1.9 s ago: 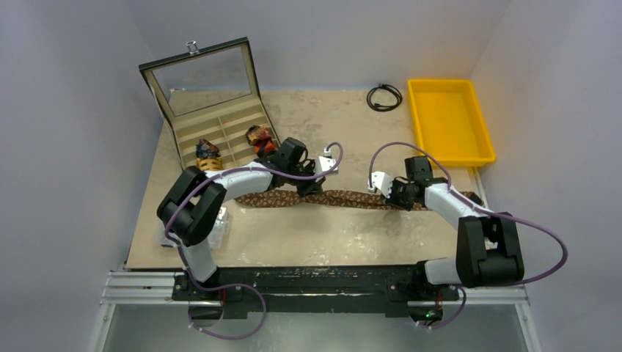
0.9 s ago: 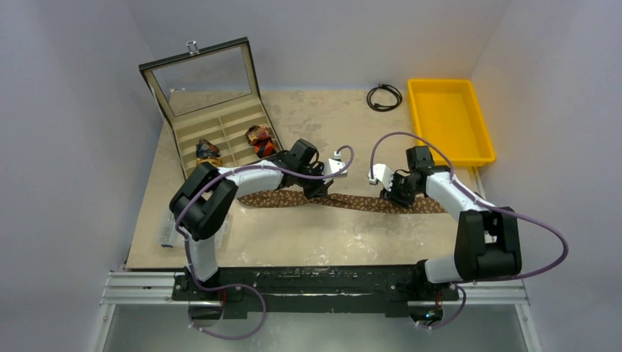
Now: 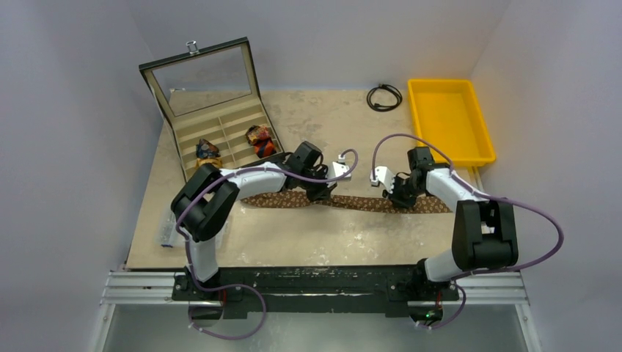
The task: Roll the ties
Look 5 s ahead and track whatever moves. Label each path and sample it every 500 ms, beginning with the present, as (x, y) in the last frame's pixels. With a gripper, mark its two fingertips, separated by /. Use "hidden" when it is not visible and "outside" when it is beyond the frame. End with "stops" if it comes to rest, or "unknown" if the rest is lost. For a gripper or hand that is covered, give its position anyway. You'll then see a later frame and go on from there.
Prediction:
robot's left gripper: (330, 200)/(330, 200) (336, 199)/(336, 199) (335, 202)/(335, 202) (336, 205)/(336, 205) (336, 206)/(336, 206) (338, 207)/(338, 207) (339, 206)/(339, 206) (344, 203)/(344, 203) (325, 195)/(327, 218) (319, 192)/(316, 216) (320, 201)/(319, 206)
robot's right gripper: (394, 206)/(394, 205) (398, 207)/(400, 200) (421, 204)/(425, 202) (419, 204)/(424, 203) (419, 202)/(426, 200) (420, 203)/(424, 202) (424, 203)/(424, 203) (436, 201)/(436, 201) (439, 201)/(439, 201) stops

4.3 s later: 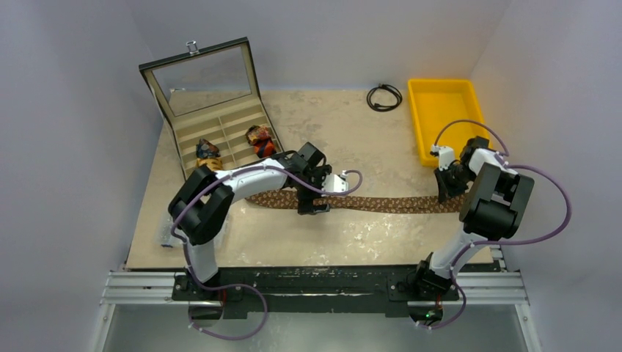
robot's left gripper: (317, 189)/(316, 214) (321, 198)/(320, 207) (320, 201)/(318, 209) (320, 201)/(319, 209) (320, 201)/(319, 209) (320, 200)/(319, 210) (317, 195)/(315, 213) (319, 190)/(316, 210) (327, 192)/(324, 212) (328, 206)/(328, 210) (320, 199)/(318, 223)

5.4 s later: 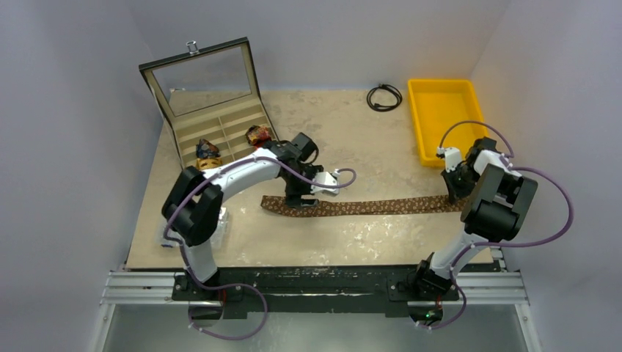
brown patterned tie: (374, 207) (374, 207) (374, 207) (374, 207) (374, 207) (375, 207) (381, 205) (391, 203) stops
robot's left gripper: (305, 190)/(302, 210) (280, 203)/(275, 217) (274, 204)/(274, 204) (273, 195)/(273, 195) (295, 184)/(295, 208) (331, 196)/(330, 216) (340, 204)/(340, 206) (356, 202)/(357, 204) (367, 203)/(367, 205) (353, 189)/(360, 212) (313, 145)/(329, 170)
robot's right gripper: (450, 202)/(450, 202) (451, 202)/(451, 202) (451, 202)/(451, 202) (451, 202)/(451, 202) (451, 202)/(451, 202) (452, 202)/(452, 202) (460, 202)/(460, 202) (477, 199)/(477, 199) (482, 198)/(484, 198) (478, 193)/(487, 189) (434, 142)/(460, 128)

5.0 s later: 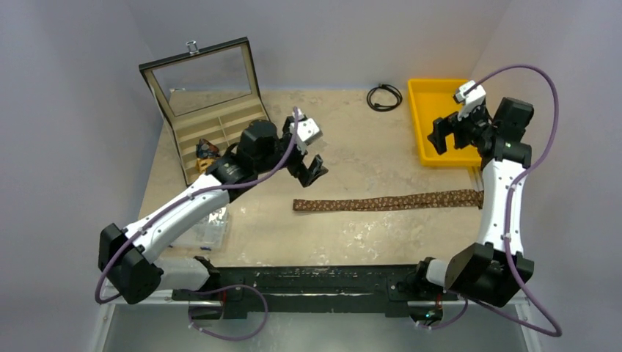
robot's left gripper: (309, 144)/(326, 168) (282, 193)/(297, 209) (287, 201)/(297, 203) (289, 202)/(297, 202) (288, 203)/(295, 202) (290, 201)/(297, 201) (292, 204)/(297, 203) (300, 199)/(300, 199) (316, 196)/(316, 196) (321, 200)/(322, 200) (320, 202)/(321, 202)
robot's right gripper: (429, 136)/(455, 121) (355, 194)/(365, 173) (328, 195)/(333, 186) (315, 214)/(321, 196) (318, 211)/(322, 197) (320, 192)/(329, 182) (327, 201)/(327, 201) (326, 202)/(327, 202) (326, 203)/(327, 203) (327, 201)/(332, 200) (327, 203)/(333, 202)

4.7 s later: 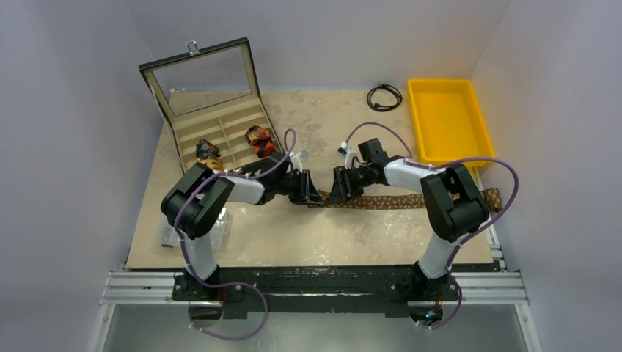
robot's left gripper: (320, 203)/(323, 202) (320, 203)/(320, 203) (320, 203)/(320, 203) (306, 187)/(318, 198) (316, 197)/(315, 223) (318, 194)/(317, 220) (321, 191)/(321, 216) (322, 200)/(322, 211) (322, 200)/(321, 213) (320, 197)/(320, 219) (321, 207)/(322, 214)

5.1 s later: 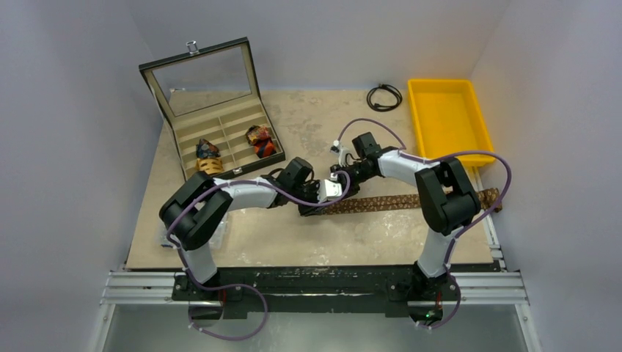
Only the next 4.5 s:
robot's left gripper: (321, 208)/(322, 213) (322, 207)/(323, 212) (315, 204)/(317, 219) (324, 197)/(328, 216) (330, 205)/(330, 211) (319, 198)/(320, 211) (308, 201)/(311, 214) (320, 204)/(320, 210) (328, 202)/(330, 208) (325, 204)/(326, 209)

